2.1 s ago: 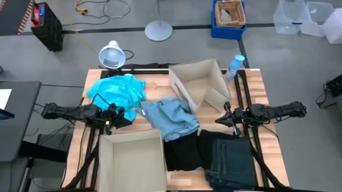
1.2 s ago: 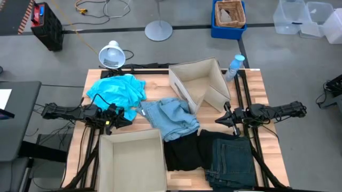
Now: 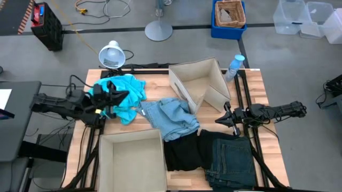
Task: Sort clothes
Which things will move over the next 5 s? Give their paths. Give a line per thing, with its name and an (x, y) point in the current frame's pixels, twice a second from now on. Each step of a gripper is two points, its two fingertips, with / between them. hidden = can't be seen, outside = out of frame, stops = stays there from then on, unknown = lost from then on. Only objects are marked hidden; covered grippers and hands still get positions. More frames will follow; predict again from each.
turquoise shirt: (119, 95) (119, 95) (119, 95) (119, 95) (119, 95) (119, 95) (119, 95) (122, 94) (127, 93) (135, 90) (156, 82)
robot's left gripper: (131, 92)/(131, 92) (148, 96)/(148, 96) (148, 102)/(148, 102) (133, 102)/(136, 104) (130, 102)/(134, 106) (124, 103)/(129, 108) (123, 108)/(126, 113) (125, 109)/(125, 110) (135, 97)/(135, 97) (141, 79)/(141, 80) (147, 66)/(147, 66)
robot's right gripper: (216, 122)/(215, 120) (215, 116)/(215, 115) (221, 105)/(221, 104) (232, 108)/(230, 107) (241, 103)/(240, 102) (232, 106)/(231, 106) stops

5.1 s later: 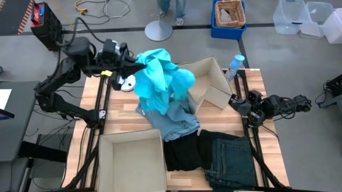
turquoise shirt: (160, 81) (155, 100) (164, 93) (190, 66) (196, 56) (194, 66) (189, 75) stops
robot's left gripper: (146, 64)/(146, 64) (135, 84)/(135, 84) (152, 63)/(152, 63) (186, 31)/(186, 32) (196, 21)/(196, 21) (205, 40)/(205, 40) (190, 69)/(190, 69) (193, 76)/(196, 80) (188, 61)/(192, 69) (168, 62)/(175, 65) (175, 69)/(180, 72)

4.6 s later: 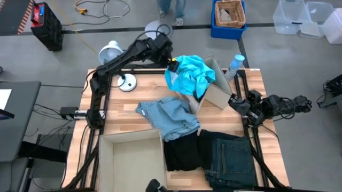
turquoise shirt: (190, 76) (191, 76) (191, 76) (192, 76) (194, 79) (197, 83) (199, 84) stops
robot's left gripper: (170, 65)/(177, 69) (178, 69)/(182, 71) (192, 67)/(193, 67) (175, 64)/(180, 67) (184, 76)/(188, 78) (199, 78)/(201, 79) (203, 72)/(206, 79) (182, 85)/(183, 89) (191, 77)/(193, 81) (185, 67)/(187, 72) (175, 96)/(175, 102)
robot's right gripper: (231, 105)/(230, 104) (231, 105)/(230, 104) (231, 105)/(230, 104) (231, 105)/(230, 104) (231, 105)/(230, 104) (231, 105)/(230, 104) (231, 105)/(230, 104) (231, 105)/(229, 104) (230, 105)/(229, 104) (223, 106)/(222, 105) (220, 103)/(219, 101)

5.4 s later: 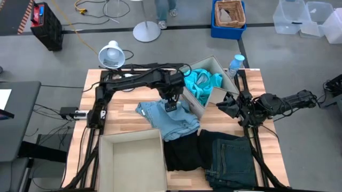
light blue denim shorts: (169, 117) (169, 117) (169, 118) (169, 117) (172, 109) (177, 81) (199, 69) (209, 75) (209, 82) (209, 86) (209, 86)
robot's left gripper: (171, 97)/(173, 106) (168, 98)/(170, 107) (169, 105)/(172, 113) (167, 113)/(167, 114) (167, 100)/(167, 102) (168, 62)/(168, 64) (195, 47)/(196, 50) (209, 50)/(210, 52) (192, 74)/(193, 75) (188, 90)/(190, 92) (193, 75)/(199, 81)
robot's right gripper: (218, 108)/(216, 105) (217, 110)/(215, 107) (217, 110)/(215, 107) (217, 110)/(215, 107) (216, 110)/(215, 107) (217, 110)/(215, 107) (231, 115)/(227, 111) (234, 120)/(230, 116) (233, 118)/(229, 114) (231, 114)/(227, 111) (231, 115)/(227, 111)

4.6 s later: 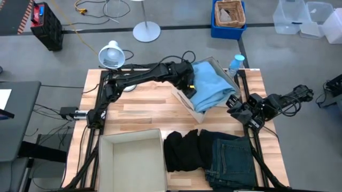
light blue denim shorts: (209, 86) (210, 86) (210, 87) (205, 89) (200, 91) (199, 95) (199, 96) (201, 95) stops
robot's left gripper: (189, 89)/(193, 93) (193, 69)/(198, 76) (208, 87)/(210, 90) (197, 91)/(197, 91) (192, 98)/(195, 100) (187, 103)/(191, 108) (193, 92)/(197, 99) (186, 69)/(188, 76) (166, 73)/(167, 80) (151, 85)/(151, 93) (144, 86)/(143, 93)
robot's right gripper: (231, 115)/(227, 111) (230, 115)/(227, 111) (230, 115)/(227, 111) (231, 115)/(227, 111) (230, 115)/(227, 111) (231, 115)/(227, 111) (230, 115)/(226, 111) (215, 120)/(212, 116) (202, 145)/(201, 137) (205, 162)/(208, 154) (192, 167)/(195, 160)

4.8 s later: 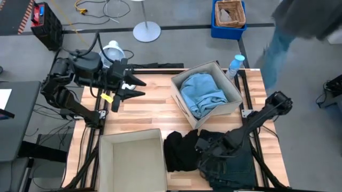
black garment: (184, 152) (183, 152) (182, 155) (181, 163) (171, 149) (148, 150) (139, 165) (137, 172) stops
robot's left gripper: (146, 85)/(145, 93) (140, 84)/(139, 92) (131, 76)/(131, 84) (125, 72)/(126, 80) (124, 72)/(124, 80) (121, 70)/(121, 78) (117, 69)/(117, 76) (113, 68)/(113, 75) (114, 69)/(114, 76) (122, 70)/(122, 77) (133, 72)/(134, 80)
robot's right gripper: (196, 165)/(199, 157) (191, 167)/(196, 161) (191, 166)/(191, 166) (193, 164)/(193, 164) (181, 143)/(181, 143) (159, 150)/(159, 150) (139, 165)/(139, 165) (131, 173)/(131, 168) (142, 160)/(141, 150) (197, 153)/(198, 143) (207, 159)/(209, 149)

